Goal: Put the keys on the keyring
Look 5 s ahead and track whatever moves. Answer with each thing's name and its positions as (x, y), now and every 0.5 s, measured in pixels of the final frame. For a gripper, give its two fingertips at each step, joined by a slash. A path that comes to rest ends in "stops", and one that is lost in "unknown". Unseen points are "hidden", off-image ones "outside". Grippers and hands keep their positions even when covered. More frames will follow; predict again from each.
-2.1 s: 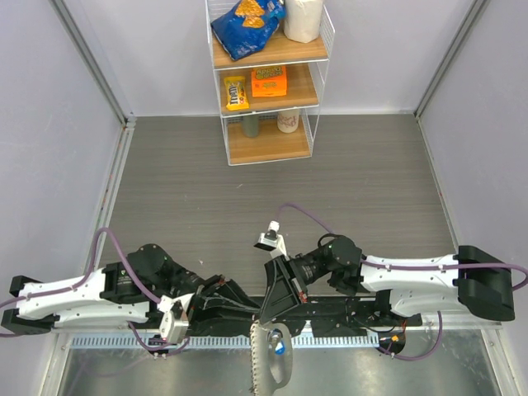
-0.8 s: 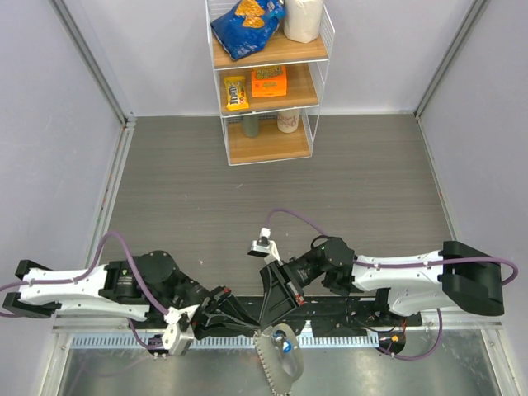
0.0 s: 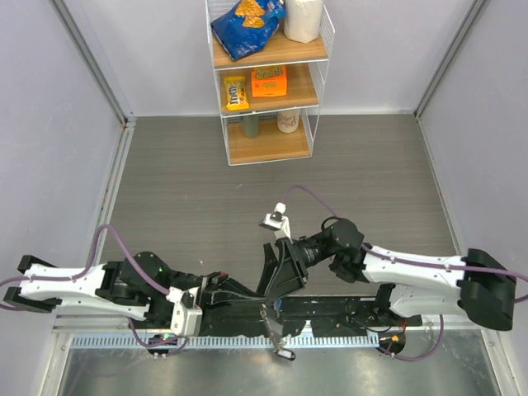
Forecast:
metal keyring plate with tagged keys: (275, 328) (265, 298) (279, 294) (282, 281) (273, 272) (266, 275) (273, 276) (267, 275) (273, 288) (275, 302) (266, 305)
robot's left gripper: (266, 302)/(266, 302) (270, 284)/(270, 284) (271, 275)/(271, 275) (269, 267)/(269, 267) (268, 262)/(268, 262) (268, 261)/(268, 261) (267, 259)/(267, 259) (265, 259)/(265, 259) (248, 257)/(249, 269) (253, 271)/(252, 300) (251, 272)/(252, 297)
robot's right gripper: (264, 299)/(255, 296) (267, 260)/(269, 241) (280, 249)/(286, 227) (290, 264)/(289, 239) (283, 277)/(279, 257) (278, 266)/(276, 251) (273, 265)/(271, 252) (270, 261)/(270, 260) (278, 274)/(278, 274) (275, 284)/(274, 284) (265, 289)/(265, 288)

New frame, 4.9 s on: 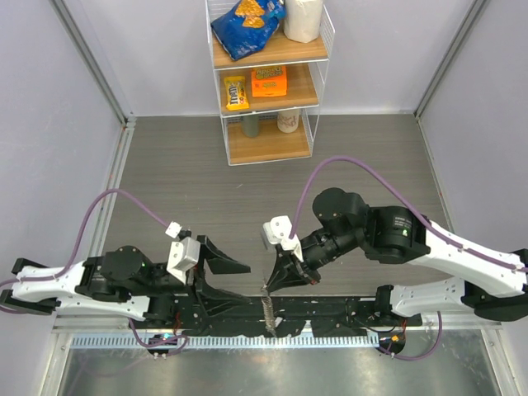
metal keyring plate with tagged keys: (269, 309) (259, 295) (256, 304) (251, 299) (253, 301) (262, 299) (269, 294) (274, 299) (277, 305) (280, 311) (280, 306)
robot's left gripper: (251, 272)/(251, 299) (254, 277)/(255, 299) (253, 280)/(254, 295) (255, 284)/(255, 292) (254, 288)/(254, 291) (255, 293)/(255, 293) (259, 291)/(259, 291) (259, 303)/(259, 303) (258, 322)/(258, 322) (260, 309)/(260, 309) (265, 301)/(265, 301)
robot's right gripper: (268, 288)/(268, 287) (259, 284)/(259, 284) (254, 281)/(253, 281) (252, 283)/(252, 282) (252, 287)/(252, 287) (254, 291)/(254, 291) (266, 299)/(260, 278) (280, 287)/(277, 264) (291, 289)/(287, 266) (290, 239)/(298, 226) (312, 240)/(323, 237)

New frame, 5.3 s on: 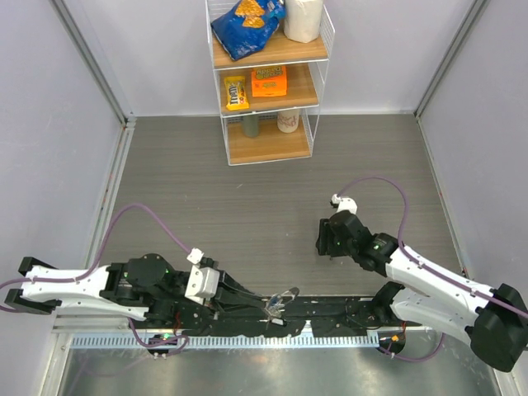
metal keyring plate with tagged keys: (280, 304) (280, 304) (280, 304) (280, 303) (280, 303) (280, 303) (281, 305) (280, 301) (271, 267) (268, 259) (269, 271)
small key with black tag: (331, 255) (331, 255) (329, 253) (324, 249) (319, 245) (314, 240) (304, 236) (300, 231) (299, 248) (281, 263) (272, 269)
robot's left gripper: (267, 303)/(267, 303) (267, 303)/(267, 303) (268, 303)/(268, 303) (268, 302)/(268, 302) (267, 301)/(267, 301) (268, 301)/(268, 301) (269, 305)/(269, 305) (269, 298)/(269, 298) (263, 267)/(263, 267) (258, 259)/(258, 259) (261, 268)/(261, 268)
robot's right gripper: (318, 245)/(332, 244) (326, 242)/(341, 244) (324, 243)/(335, 244) (325, 243)/(329, 244) (326, 245)/(326, 245) (321, 232)/(322, 232) (307, 231)/(308, 230) (305, 222)/(305, 221) (301, 240)/(301, 240) (282, 257)/(282, 256) (272, 259)/(272, 259)

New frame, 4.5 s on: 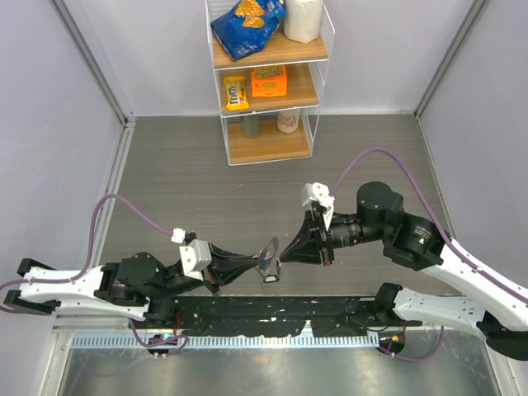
metal keyring plate with tagged keys: (268, 258) (269, 273) (269, 280) (268, 284) (268, 284) (268, 282) (269, 279) (268, 272) (267, 265) (262, 265) (264, 262)
small key with black tag: (279, 265) (272, 269) (274, 274) (275, 277) (273, 278) (270, 277) (268, 274) (265, 269) (263, 262) (264, 236) (277, 225)
robot's left gripper: (258, 259)/(258, 259) (261, 269)/(261, 269) (259, 276)/(259, 276) (260, 277)/(260, 277) (260, 277)/(260, 277) (259, 274)/(259, 274) (263, 271)/(263, 271) (260, 257)/(260, 257) (260, 250)/(261, 252) (252, 246)/(256, 254) (251, 247)/(255, 255)
robot's right gripper: (281, 258)/(281, 257) (272, 259)/(272, 258) (269, 263)/(269, 262) (264, 268)/(264, 267) (264, 269)/(264, 269) (265, 268)/(265, 268) (260, 269)/(260, 269) (255, 261)/(255, 261) (254, 257)/(254, 257) (258, 260)/(258, 259) (267, 250)/(267, 249)

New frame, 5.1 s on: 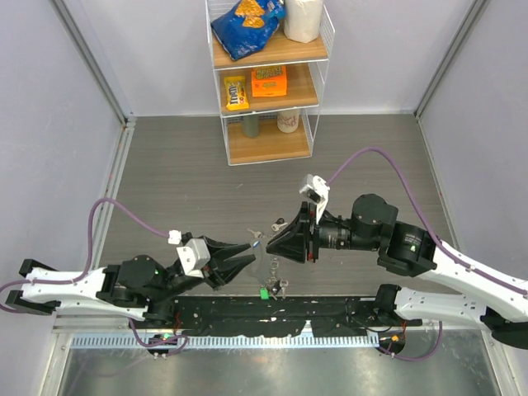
metal keyring plate with tagged keys: (265, 262) (265, 262) (265, 262) (265, 262) (265, 262) (265, 262) (265, 262) (266, 262) (268, 254) (276, 230) (275, 219)
small key with black tag: (279, 224) (279, 224) hidden hidden hidden hidden hidden hidden (273, 218) (273, 204) (266, 202)
robot's left gripper: (252, 246)/(255, 255) (248, 242)/(254, 250) (245, 242)/(252, 251) (240, 243)/(247, 253) (238, 243)/(246, 253) (234, 242)/(243, 253) (233, 241)/(242, 252) (233, 241)/(242, 252) (233, 241)/(242, 252) (234, 242)/(242, 252) (244, 246)/(251, 259)
robot's right gripper: (267, 248)/(268, 243) (270, 235)/(285, 227) (260, 237)/(276, 230) (252, 231)/(264, 225) (266, 229)/(279, 224) (270, 226)/(279, 223) (272, 229)/(279, 227) (276, 227)/(276, 227) (276, 215)/(276, 215) (280, 199)/(280, 199) (271, 196)/(272, 196)

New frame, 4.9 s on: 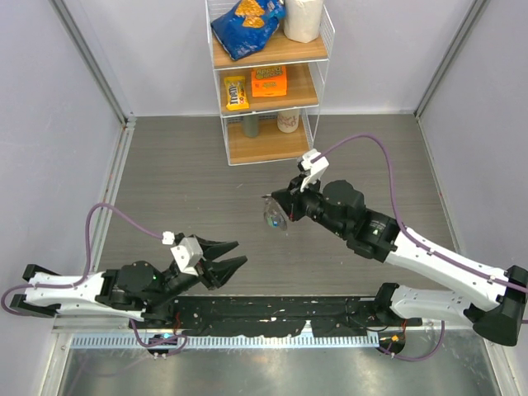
metal keyring plate with tagged keys: (276, 215) (272, 229) (264, 246) (263, 252) (270, 256) (267, 263) (264, 261) (269, 263) (271, 267) (271, 270) (271, 272)
small key with black tag: (267, 196) (263, 215) (258, 228) (257, 237) (257, 244) (256, 246) (253, 244) (252, 245) (251, 247) stops
robot's left gripper: (239, 244)/(247, 256) (247, 248)/(253, 261) (258, 249)/(263, 264) (254, 245)/(262, 267) (255, 252)/(261, 277) (260, 260)/(264, 281) (257, 252)/(263, 274) (254, 249)/(260, 271) (262, 258)/(266, 271) (261, 259)/(263, 266) (261, 260)/(261, 260)
robot's right gripper: (274, 194)/(274, 194) (267, 208)/(267, 208) (264, 222)/(264, 222) (264, 229)/(264, 229) (262, 238)/(262, 237) (261, 238)/(261, 238) (260, 243)/(260, 243) (259, 251)/(259, 251) stops

